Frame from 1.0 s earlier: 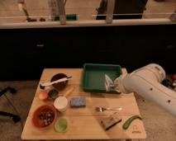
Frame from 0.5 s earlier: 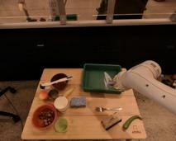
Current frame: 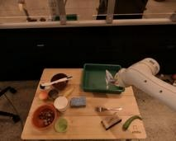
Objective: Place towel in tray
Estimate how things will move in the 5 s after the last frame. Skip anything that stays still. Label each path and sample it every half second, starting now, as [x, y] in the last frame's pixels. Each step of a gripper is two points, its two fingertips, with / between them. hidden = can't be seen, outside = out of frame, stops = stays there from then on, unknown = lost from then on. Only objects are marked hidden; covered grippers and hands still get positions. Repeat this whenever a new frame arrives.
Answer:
small grey towel: [110, 78] [108, 76] [106, 75] [104, 74] stops
robot gripper: [111, 81]/[111, 83] [109, 78]/[109, 80] [107, 77]/[107, 79] [105, 76]/[105, 78] [105, 75]/[105, 77] stops

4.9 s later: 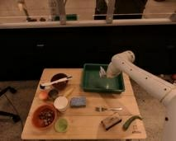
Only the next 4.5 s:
small grey towel: [103, 73] [103, 73] [103, 74] [103, 74] [103, 75] [103, 75] [102, 76] [102, 76] [102, 77] [102, 82]
robot gripper: [104, 75]/[104, 77] [105, 75]/[105, 77] [105, 75]/[105, 77] [105, 76]/[105, 78] [105, 76]/[105, 78] [104, 77]/[104, 79] [104, 78]/[104, 79] [104, 78]/[104, 80] [104, 79]/[104, 81] [103, 77]/[106, 84]

